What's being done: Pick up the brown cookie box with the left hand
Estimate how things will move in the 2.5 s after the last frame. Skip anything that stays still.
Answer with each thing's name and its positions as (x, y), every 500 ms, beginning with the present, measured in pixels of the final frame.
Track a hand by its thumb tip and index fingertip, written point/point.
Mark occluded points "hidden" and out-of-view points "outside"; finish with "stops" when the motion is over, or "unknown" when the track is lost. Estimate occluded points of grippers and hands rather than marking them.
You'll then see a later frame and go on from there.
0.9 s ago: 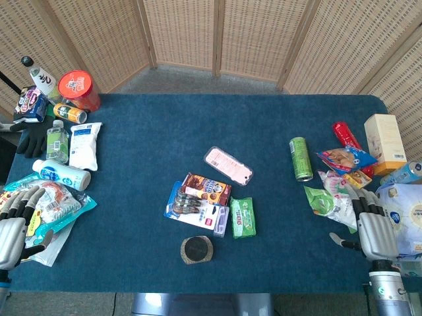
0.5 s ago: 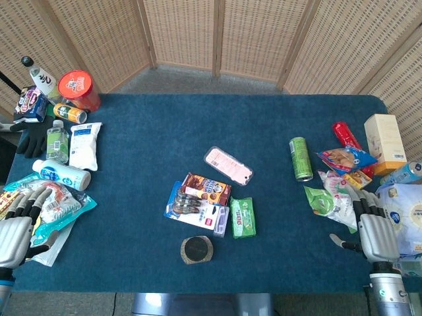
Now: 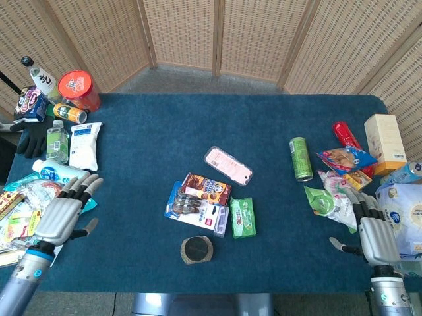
brown cookie box: (206, 189) (206, 189) (206, 189) (206, 189) (195, 185) (159, 182)
left robot hand: (96, 220)/(102, 179) (158, 213)/(170, 178) (195, 206)/(206, 174) (204, 204)/(216, 179) (195, 199)/(205, 174) (158, 196)/(165, 170)
right robot hand: (331, 239)/(345, 189) (340, 244)/(357, 194) (348, 248)/(368, 198) (361, 254)/(388, 206) (359, 254)/(387, 206) (346, 250)/(369, 201)

